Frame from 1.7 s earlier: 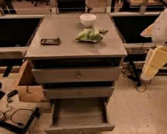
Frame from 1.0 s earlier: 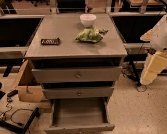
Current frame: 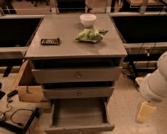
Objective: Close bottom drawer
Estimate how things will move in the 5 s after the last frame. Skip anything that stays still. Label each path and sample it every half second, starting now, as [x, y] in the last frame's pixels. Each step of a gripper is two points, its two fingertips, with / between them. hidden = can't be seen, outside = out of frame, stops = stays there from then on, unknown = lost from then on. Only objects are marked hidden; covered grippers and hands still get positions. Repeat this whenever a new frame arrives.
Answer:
robot gripper with yellow fingers: [136, 79]/[139, 122] [134, 91]/[134, 131] [133, 96]/[131, 133] [130, 98]/[127, 133] [121, 104]/[117, 133] [116, 109]/[112, 133] [114, 111]/[110, 133] [113, 113]/[110, 133] [110, 118]/[108, 133] [107, 129]/[106, 133] [103, 132]/[103, 133]

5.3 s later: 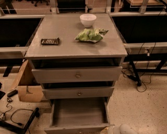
gray wooden drawer: [80, 116] [79, 115] [79, 115] [79, 113] [79, 111] [79, 110] [79, 109] [79, 108] stops
robot gripper with yellow fingers: [100, 132]/[101, 133] [98, 133]/[98, 133] [97, 132]/[97, 133] [96, 129]/[97, 131] [96, 126]/[96, 127] [95, 124]/[96, 126] [94, 122]/[95, 123] [94, 121]/[94, 123] [94, 121]/[94, 123] stops

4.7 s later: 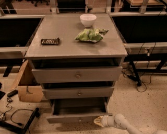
gray wooden drawer: [79, 108] [79, 107] [79, 107] [79, 107] [79, 106] [79, 106] [79, 106] [79, 106] [79, 104] stops
robot gripper with yellow fingers: [94, 120]/[94, 122] [94, 120]/[94, 122] [93, 120]/[94, 121] [93, 119]/[94, 121] [93, 119]/[94, 120] [93, 118]/[93, 120] [93, 118]/[93, 120] [94, 117]/[94, 122] [95, 114]/[95, 130] [94, 116]/[94, 127] [92, 118]/[92, 123]

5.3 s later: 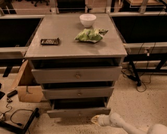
gray wooden drawer: [79, 104] [79, 103] [79, 103] [79, 102] [79, 101] [79, 100] [79, 99] stops
robot gripper with yellow fingers: [91, 120]/[92, 121] [86, 118]/[86, 120] [80, 117]/[80, 119] [80, 115]/[81, 117] [81, 113]/[81, 115] [82, 112]/[82, 113] [82, 111]/[82, 112] [82, 111]/[82, 112] [82, 109]/[82, 117] [82, 108]/[83, 121] [83, 108]/[82, 119]

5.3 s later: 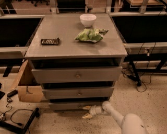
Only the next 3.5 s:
robot gripper with yellow fingers: [83, 108]/[82, 118] [84, 115]/[84, 119] [87, 115]/[88, 117] [92, 112]/[92, 114] [96, 109]/[97, 111] [97, 106]/[97, 109] [102, 104]/[103, 106] [108, 101]/[108, 104]

